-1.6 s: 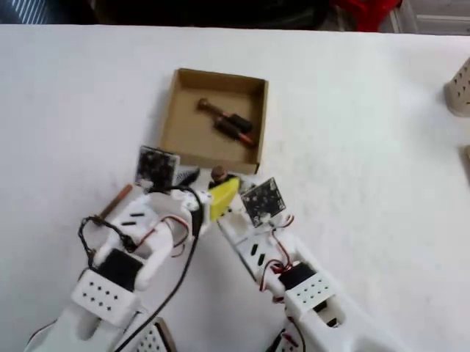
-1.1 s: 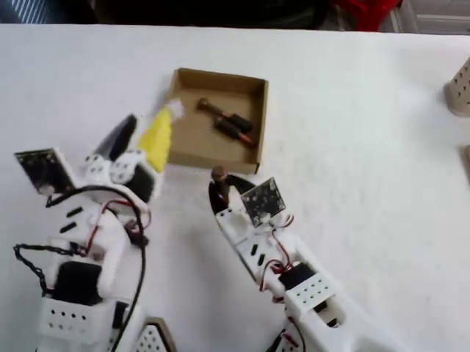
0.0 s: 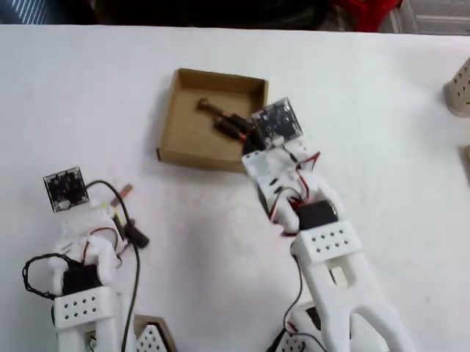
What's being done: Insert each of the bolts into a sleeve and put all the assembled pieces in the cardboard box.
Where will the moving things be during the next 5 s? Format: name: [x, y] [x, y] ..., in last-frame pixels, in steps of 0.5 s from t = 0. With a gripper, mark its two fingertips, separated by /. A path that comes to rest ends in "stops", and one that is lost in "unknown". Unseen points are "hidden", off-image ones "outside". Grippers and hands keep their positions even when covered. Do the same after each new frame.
bolt with black sleeve: [253, 139] [236, 139] [218, 139] [207, 145] [214, 142] [217, 140] stops
bolt with black-sleeved tip: [225, 115] hidden hidden [234, 104] stops
right gripper: [246, 139]/[260, 133] [229, 141]/[243, 133] [213, 142]/[225, 133] [204, 143]/[224, 126] [196, 140]/[219, 121] [177, 183]/[191, 163] [155, 235]/[160, 213] [143, 236]/[149, 215] [125, 240]/[132, 222] [120, 243]/[129, 225] [119, 244]/[131, 226]

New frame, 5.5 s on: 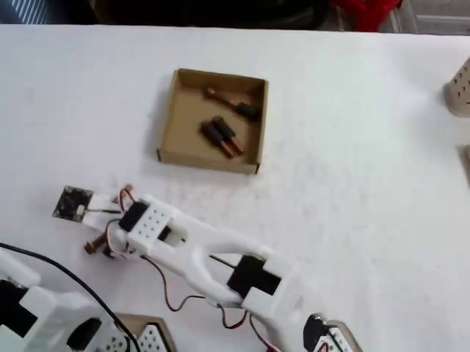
copper-coloured bolt: [112, 205] [112, 205] [112, 205] [112, 205] [109, 203] [103, 199] [97, 195] [96, 193] [94, 190] [93, 191] [90, 194]
left gripper: outside outside outside [21, 199]/[35, 208] [35, 198]/[47, 208] [59, 195]/[66, 207] [84, 193]/[86, 206] [79, 191]/[84, 198] [75, 190]/[82, 191] [74, 189]/[81, 187] [74, 188]/[81, 186]
right gripper: [120, 244]/[132, 226] [122, 243]/[134, 227] [126, 241]/[136, 229] [148, 224]/[157, 214] [164, 211]/[174, 201] [169, 206]/[179, 196] [175, 201]/[184, 191] [173, 207]/[182, 197] [170, 213]/[180, 203] [166, 215]/[175, 205] [159, 214]/[168, 204]

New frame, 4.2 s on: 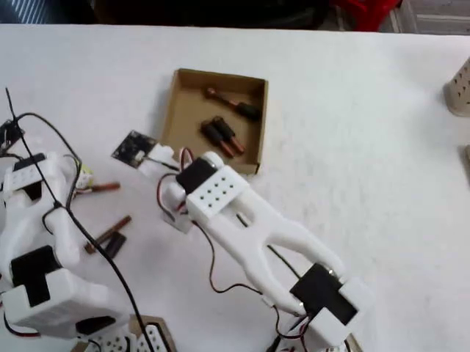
copper-coloured bolt: [94, 189] [92, 192] [89, 195] [88, 196] [90, 190] [90, 180] [85, 152] [80, 124] [94, 114] [124, 130] [129, 135]
black sleeve: hidden hidden hidden hidden hidden [143, 199] [144, 192] [144, 185] [144, 180] hidden hidden
left gripper: [73, 189]/[81, 188] [74, 188]/[81, 186] [74, 187]/[81, 185] [75, 185]/[81, 183] [78, 178]/[85, 176] [79, 168]/[87, 166] [76, 142]/[87, 139] [73, 117]/[86, 113] [87, 109]/[104, 105] [118, 125]/[134, 122] [123, 128]/[138, 125]
right gripper: [170, 216]/[179, 205] [163, 215]/[172, 204] [157, 214]/[166, 203] [150, 213]/[159, 202] [144, 209]/[154, 198] [139, 204]/[150, 193] [138, 197]/[150, 185] [137, 189]/[151, 178] [136, 184]/[151, 173] stops

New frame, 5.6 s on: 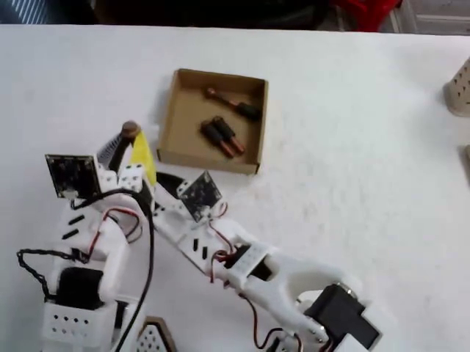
copper-coloured bolt: [131, 140] [132, 140] [134, 142] [135, 150] [136, 159] [143, 168] [153, 188] [159, 183] [174, 172] [189, 159] [213, 130]
black sleeve: hidden hidden hidden hidden hidden hidden hidden [159, 182] [173, 173] [188, 159] [212, 129]
left gripper: [123, 133]/[140, 131] [126, 133]/[142, 130] [128, 137]/[143, 133] [128, 144]/[143, 141] [127, 152]/[145, 148] [128, 157]/[159, 150] [119, 167]/[148, 162] [86, 163]/[115, 157] [44, 189]/[65, 180] [10, 208]/[26, 199] [5, 202]/[35, 195]
right gripper: [136, 185]/[151, 175] [137, 184]/[153, 173] [138, 185]/[153, 175] [137, 187]/[153, 177] [138, 188]/[153, 177] [141, 188]/[157, 178] [143, 188]/[158, 178] [148, 183]/[164, 172] [163, 176]/[178, 165] [179, 164]/[194, 154] [204, 134]/[220, 126]

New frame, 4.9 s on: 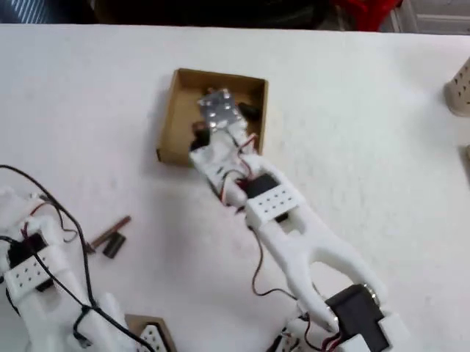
copper-coloured bolt: [203, 136] [251, 103] hidden hidden hidden hidden hidden [241, 123] hidden [241, 123] [241, 123]
black sleeve: [203, 136] [251, 101] hidden hidden hidden hidden hidden [241, 122] hidden [241, 122] [241, 122]
left gripper: [4, 202]/[33, 196] [11, 202]/[43, 192] [14, 202]/[48, 190] [17, 203]/[53, 188] [18, 203]/[56, 187] [18, 203]/[56, 186] [18, 203]/[56, 186] [0, 209]/[24, 189] outside outside outside
right gripper: [194, 142]/[210, 132] [243, 105]/[259, 100] [240, 111]/[256, 106] [237, 117]/[252, 112] [234, 122]/[250, 115] [231, 124]/[251, 114] [231, 117]/[253, 107] [232, 114]/[255, 103] [207, 160]/[225, 145] [158, 245]/[162, 223] [131, 249]/[135, 228]

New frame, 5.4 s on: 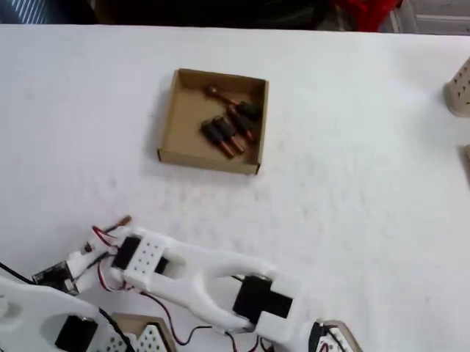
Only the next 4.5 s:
copper-coloured bolt: [108, 235] [108, 235] hidden [107, 234] [107, 234] [107, 234] [104, 233] [93, 223] [85, 206] [84, 205]
left gripper: outside outside outside outside outside [91, 212]/[84, 236] [106, 225]/[100, 246] [97, 215]/[95, 231] [88, 201]/[88, 212] [81, 204]/[89, 206]
right gripper: [109, 252]/[114, 232] [110, 251]/[115, 236] [111, 249]/[117, 238] [157, 223]/[163, 210] [169, 221]/[176, 209] [178, 219]/[186, 208] stops

